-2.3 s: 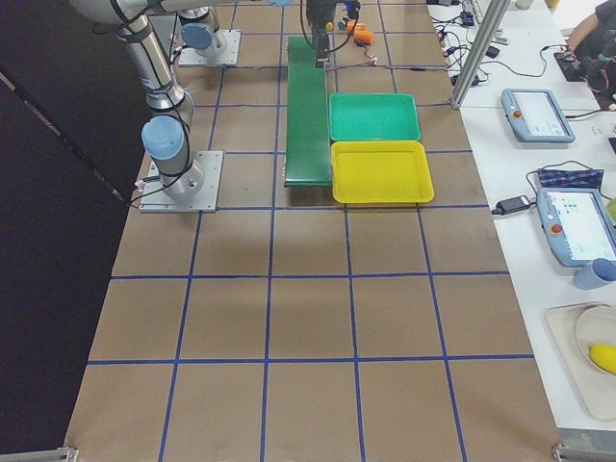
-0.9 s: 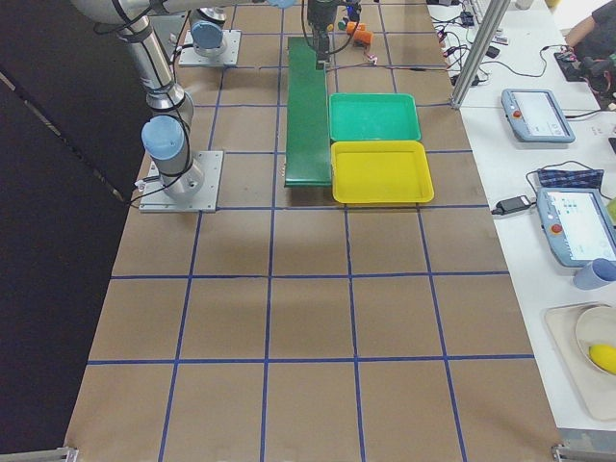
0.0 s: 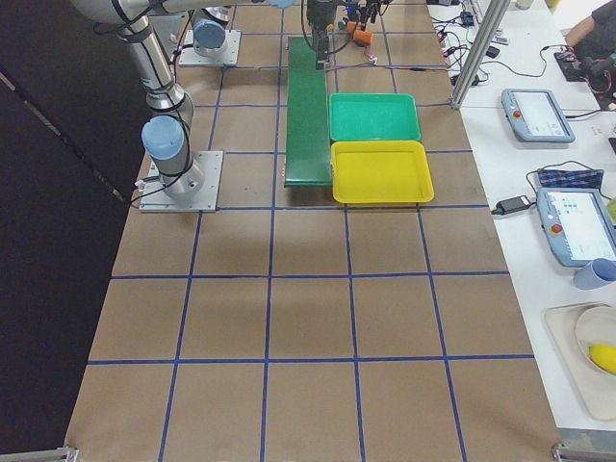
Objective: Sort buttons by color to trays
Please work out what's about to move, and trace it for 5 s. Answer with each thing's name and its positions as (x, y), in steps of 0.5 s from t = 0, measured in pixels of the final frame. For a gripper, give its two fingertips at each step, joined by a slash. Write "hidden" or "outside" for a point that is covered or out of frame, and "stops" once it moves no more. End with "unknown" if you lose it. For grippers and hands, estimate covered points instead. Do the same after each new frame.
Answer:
plain orange cylinder: (363, 37) (363, 34) (364, 31) (364, 30) hidden hidden hidden (308, 45) (307, 48) (307, 51) (307, 54)
orange cylinder with white print: (355, 28) (355, 27) (355, 26) (358, 21) (364, 10) (368, 4) stops
robot's left gripper: (372, 26)/(363, 33) (368, 33)/(359, 38) (365, 37)/(360, 40) (364, 25)/(360, 29) (347, 18)/(341, 22) (322, 27)/(313, 29) (318, 35)/(307, 36) (317, 44)/(306, 46) (326, 32)/(307, 37) (345, 8)/(330, 16) outside/(356, 3)

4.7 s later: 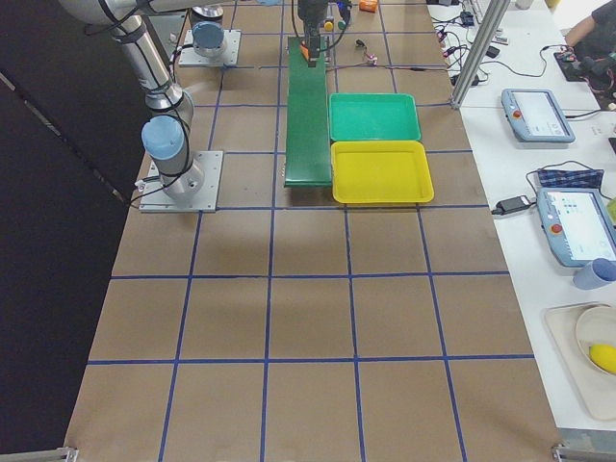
plain orange cylinder: (307, 52) (307, 55) (308, 58) (308, 61) (308, 64) (309, 66) (309, 69) (309, 72) (309, 75) (309, 78) (309, 80)
orange cylinder with white print: (368, 4) (368, 4) (368, 4) (368, 4) (369, 2) (370, 0) hidden hidden (317, 40) (311, 49) (308, 53)
robot's left gripper: (354, 0)/(342, 9) outside/(363, 3) outside/(373, 6) (375, 7)/(370, 15) (376, 5)/(372, 9) (377, 1)/(372, 6) (351, 20)/(342, 23) (329, 32)/(319, 34) (323, 46)/(312, 47) (326, 42)/(307, 46) (342, 17)/(327, 24)
robot's right gripper: (309, 48)/(312, 67) (305, 50)/(309, 68) (299, 47)/(307, 64) (297, 43)/(305, 61) (298, 49)/(305, 66) (298, 52)/(300, 69) (301, 61)/(301, 79) (300, 62)/(300, 80) (299, 60)/(299, 79) stops

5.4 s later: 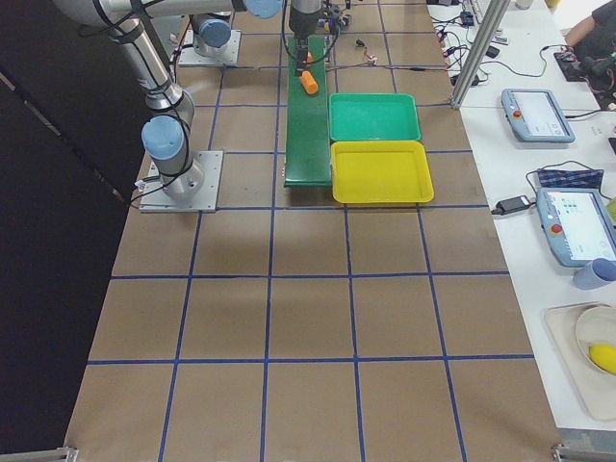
plain orange cylinder: (309, 83) (309, 86) (309, 89) (309, 92) (309, 95) (309, 98) (309, 101) (309, 104) (309, 108) (309, 111) (309, 115)
orange cylinder with white print: (306, 56) (306, 58) (306, 61) (306, 63) (307, 66) (307, 69) (307, 72) (307, 75) (307, 78) (307, 81) (307, 85)
robot's left gripper: (360, 5)/(349, 12) (362, 16)/(353, 22) (355, 19)/(348, 24) (349, 18)/(343, 25) (351, 15)/(344, 22) (351, 18)/(345, 24) (349, 23)/(343, 28) (348, 24)/(343, 29) (349, 18)/(345, 23) (332, 25)/(333, 31) (314, 39)/(316, 47)
robot's right gripper: (298, 56)/(298, 75) (303, 55)/(304, 75) (314, 56)/(317, 75) (318, 57)/(322, 76) (316, 58)/(321, 77) stops

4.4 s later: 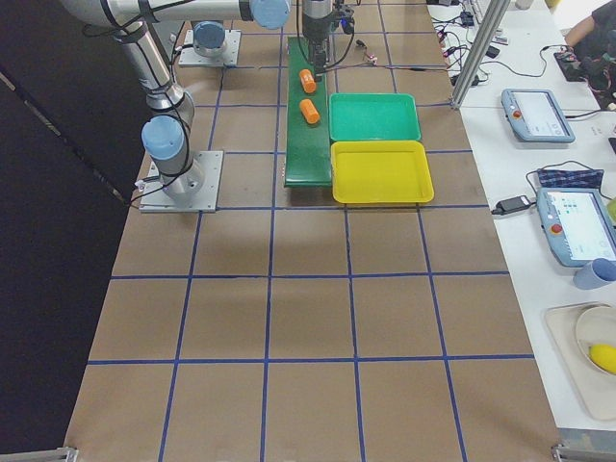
plain orange cylinder: (309, 111) (309, 114) (309, 118) (309, 122) (309, 126) (310, 130) (310, 134) (310, 138) (310, 142) (310, 145) (311, 149)
orange cylinder with white print: (307, 81) (307, 84) (307, 88) (307, 91) (307, 94) (307, 98) (308, 102) (308, 105) (308, 108) (308, 111) (308, 115)
robot's left gripper: (335, 23)/(336, 29) (315, 36)/(317, 44) (318, 40)/(320, 49) (327, 21)/(331, 31) (342, 4)/(342, 12) (338, 11)/(338, 16) (337, 17)/(337, 21) (335, 22)/(335, 25) (330, 25)/(329, 31) (333, 21)/(331, 27) (334, 14)/(333, 21)

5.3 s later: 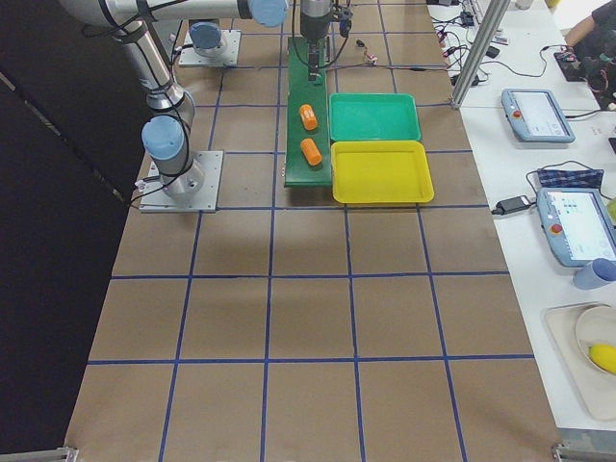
plain orange cylinder: (311, 151) (311, 155) (311, 159) (311, 163) (311, 167) (311, 171) (316, 184) (322, 199) (328, 215) (329, 219) (327, 219)
orange cylinder with white print: (308, 116) (308, 120) (308, 124) (308, 128) (308, 131) (308, 134) (308, 138) (309, 141) (309, 144) (309, 148) (309, 151)
green push button: (317, 80) (317, 83) (317, 85) (317, 88) (317, 91) (317, 94) hidden hidden hidden hidden hidden
robot's left gripper: (328, 23)/(327, 31) (312, 43)/(312, 52) (321, 33)/(322, 43) (328, 9)/(332, 18) (324, 5)/(329, 14) (324, 9)/(326, 18) (321, 13)/(324, 19) (319, 16)/(325, 21) (320, 19)/(326, 24) (320, 22)/(325, 27) (323, 9)/(326, 17)
robot's right gripper: (312, 61)/(312, 80) (312, 61)/(312, 80) (312, 62)/(312, 80) (309, 65)/(310, 84) (302, 69)/(306, 88) (294, 81)/(305, 99) (293, 96)/(311, 111) (293, 101)/(317, 109) (293, 116)/(318, 119) (291, 121)/(316, 123) (288, 123)/(312, 126)

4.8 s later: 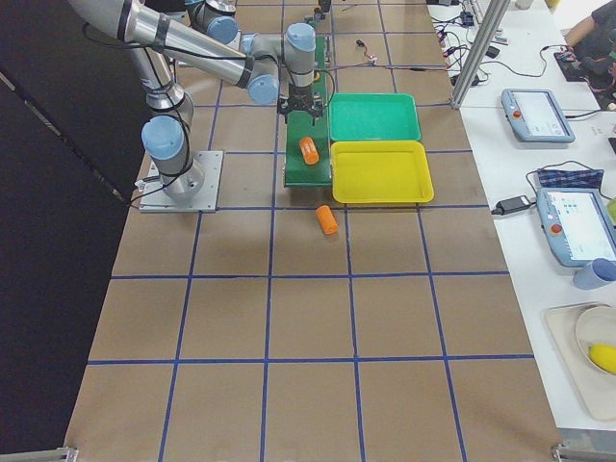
orange cylinder with white print: (309, 150) (309, 154) (309, 158) (309, 162) (309, 167) (309, 171) (310, 186) (312, 208) (312, 218) stops
green push button: hidden hidden hidden hidden (318, 121) (318, 125) (319, 128) (319, 131) (326, 131) (337, 129) (349, 127)
robot's left gripper: (320, 15)/(323, 22) (332, 6)/(332, 14) (325, 29)/(324, 37) (322, 45)/(319, 53) (325, 28)/(323, 38) (326, 8)/(329, 17) (314, 15)/(319, 22) (315, 17)/(320, 22) (312, 22)/(317, 26) (309, 24)/(315, 29) (312, 20)/(317, 25)
robot's right gripper: (288, 123)/(313, 125) (292, 127)/(317, 129) (300, 130)/(325, 130) (303, 131)/(328, 131) (304, 131)/(328, 131) (304, 131)/(328, 131) (304, 131)/(328, 131) (304, 131)/(327, 131) (310, 134)/(321, 133) (321, 130)/(330, 129) (344, 125)/(352, 123)

